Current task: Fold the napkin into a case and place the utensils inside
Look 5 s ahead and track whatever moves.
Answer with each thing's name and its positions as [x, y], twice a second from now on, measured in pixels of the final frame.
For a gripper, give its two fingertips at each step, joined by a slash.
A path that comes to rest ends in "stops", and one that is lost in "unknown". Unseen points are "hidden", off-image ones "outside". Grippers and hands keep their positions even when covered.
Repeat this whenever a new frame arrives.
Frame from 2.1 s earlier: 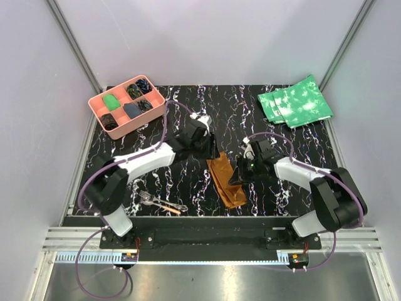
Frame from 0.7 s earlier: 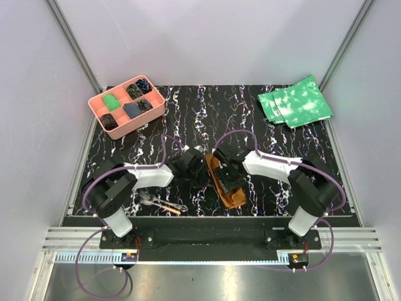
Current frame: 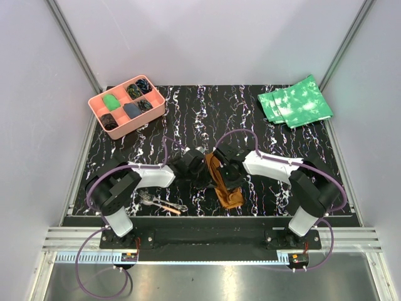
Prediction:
robot's left gripper: [217, 186]/[217, 186] [219, 187]/[219, 187] [212, 186]/[213, 186] [213, 172]/[214, 172] [217, 175]/[217, 175] [215, 173]/[217, 173] [206, 150]/[210, 150] [204, 153]/[208, 153] [206, 155]/[209, 155] stops
robot's right gripper: [229, 191]/[229, 191] [222, 191]/[222, 191] [220, 195]/[220, 195] [219, 195]/[220, 194] [219, 192]/[226, 191] [223, 195]/[227, 195] [220, 178]/[227, 179] [215, 160]/[216, 161] [213, 157]/[213, 157] [210, 157]/[210, 157] [206, 157]/[206, 157]

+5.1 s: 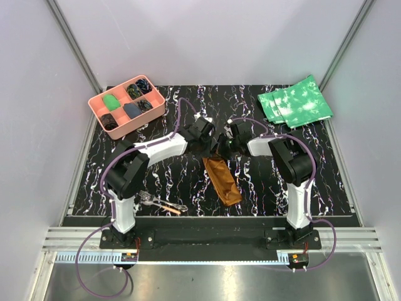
orange napkin: [222, 178] [224, 179] [224, 179] [224, 180] [225, 180] [224, 180] [224, 180] [224, 181] [216, 181] [197, 181] [194, 180]
robot's left gripper: [209, 157]/[209, 157] [210, 158]/[210, 158] [213, 158]/[213, 158] [215, 158]/[215, 158] [212, 159]/[216, 159] [189, 154]/[197, 152] [172, 158]/[180, 153] [171, 160]/[179, 156] [169, 162]/[177, 157] [166, 164]/[174, 159] [164, 165]/[173, 161]
robot's right gripper: [207, 157]/[207, 157] [212, 160]/[212, 160] [212, 164]/[212, 164] [216, 165]/[216, 165] [224, 163]/[227, 163] [219, 169]/[229, 168] [208, 178]/[224, 174] [212, 183]/[221, 179] [215, 180]/[215, 180] [185, 174]/[185, 174] [193, 177]/[193, 177]

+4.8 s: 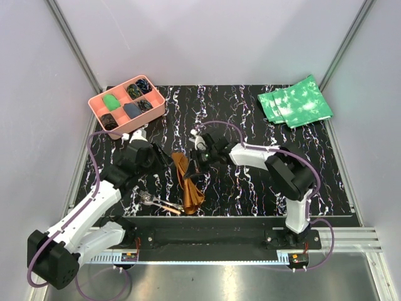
orange napkin: [188, 182] [201, 178] [202, 179] [204, 179] [204, 179] [203, 177] [209, 160] [213, 152] [211, 151] [208, 149] [207, 147]
robot's left gripper: [164, 164]/[172, 160] [169, 166]/[177, 163] [192, 162]/[196, 161] [197, 163]/[201, 162] [192, 153]/[197, 151] [178, 147]/[184, 145] [179, 153]/[186, 151] [197, 149]/[197, 148] [194, 155]/[194, 155] [191, 158]/[192, 158] [196, 167]/[198, 166]
robot's right gripper: [185, 178]/[185, 178] [206, 173]/[209, 174] [207, 178]/[214, 178] [210, 200]/[213, 200] [203, 197]/[207, 197] [197, 211]/[199, 211] [233, 162]/[237, 163] [225, 153]/[228, 154] [215, 154]/[216, 154] [216, 153]/[217, 153] [218, 143]/[222, 144]

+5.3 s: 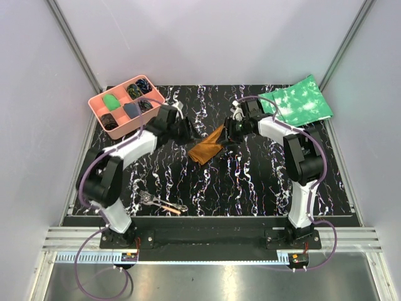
orange napkin: [207, 146] [212, 147] [218, 151] [222, 166] [226, 178] stops
silver fork: [163, 201] [163, 201] [163, 201] [163, 201] [163, 201] [163, 201] [163, 201] [163, 201] [163, 201] [167, 196] [183, 181]
robot's left gripper: [195, 141]/[201, 139] [193, 152]/[200, 150] [208, 171]/[214, 169] [218, 190]/[224, 188] [214, 205]/[220, 204] [179, 191]/[193, 186] [156, 204]/[164, 196] [161, 198]/[167, 192] [161, 204]/[166, 198] [167, 198]/[167, 198] [189, 163]/[189, 163]
robot's right gripper: [216, 143]/[222, 145] [225, 143]/[234, 149] [230, 150]/[239, 155] [228, 182]/[235, 185] [233, 196]/[240, 200] [236, 174]/[251, 182] [238, 172]/[254, 177] [236, 174]/[253, 178] [236, 174]/[252, 178] [235, 175]/[252, 178] [225, 154]/[240, 156]

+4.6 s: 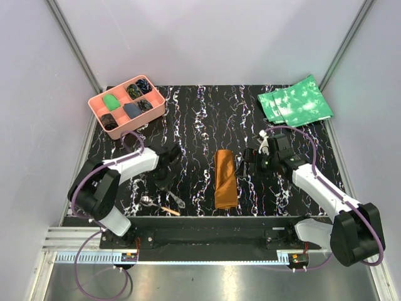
silver fork: [169, 191] [189, 176] [200, 172] [200, 169] [197, 165] [197, 166] [202, 166] [211, 162] [221, 159] [227, 157] [226, 161]
robot's left gripper: [168, 190]/[168, 190] [192, 164]/[192, 164] [202, 171]/[202, 171] [200, 172]/[209, 173] [208, 177]/[208, 177] [206, 176]/[206, 176] [208, 177]/[208, 177] [202, 176]/[211, 175] [213, 187]/[213, 187] [224, 200]/[224, 200] [224, 203]/[224, 203]
robot's right gripper: [235, 174]/[252, 177] [220, 150]/[233, 153] [203, 154]/[210, 155] [204, 150]/[204, 150] [206, 146]/[213, 148] [200, 145]/[212, 150] [193, 145]/[205, 149] [198, 148]/[203, 149] [225, 137]/[230, 137] [226, 135]/[231, 134] [224, 141]/[229, 140]

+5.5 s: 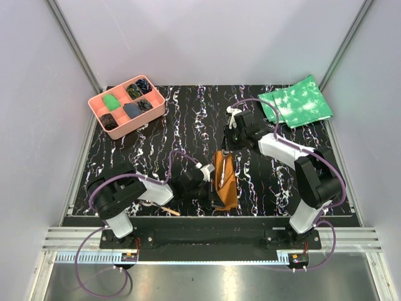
silver fork: [224, 165] [221, 172] [219, 179] [216, 179] stops
spoon with wooden handle: [159, 206] [159, 206] [159, 206] [159, 206] [159, 206] [159, 207] [182, 190] [202, 181] [208, 178] [204, 176] [201, 176]
robot's left gripper: [225, 206]/[225, 206] [225, 206]/[225, 206] [225, 207]/[225, 207] [215, 202]/[220, 201] [168, 200]/[180, 192] [156, 215]/[163, 208] [172, 193]/[172, 193] [208, 180]/[208, 180] [207, 181]/[214, 183] [210, 184]/[211, 184] [207, 182]/[208, 182]
robot's right gripper: [222, 147]/[226, 147] [217, 158]/[221, 157] [215, 165]/[219, 164] [205, 159]/[216, 156] [217, 151]/[234, 150] [223, 161]/[240, 160] [219, 163]/[237, 161] [208, 158]/[218, 156] [212, 159]/[212, 159] [210, 153]/[220, 154] [205, 159]/[211, 161]

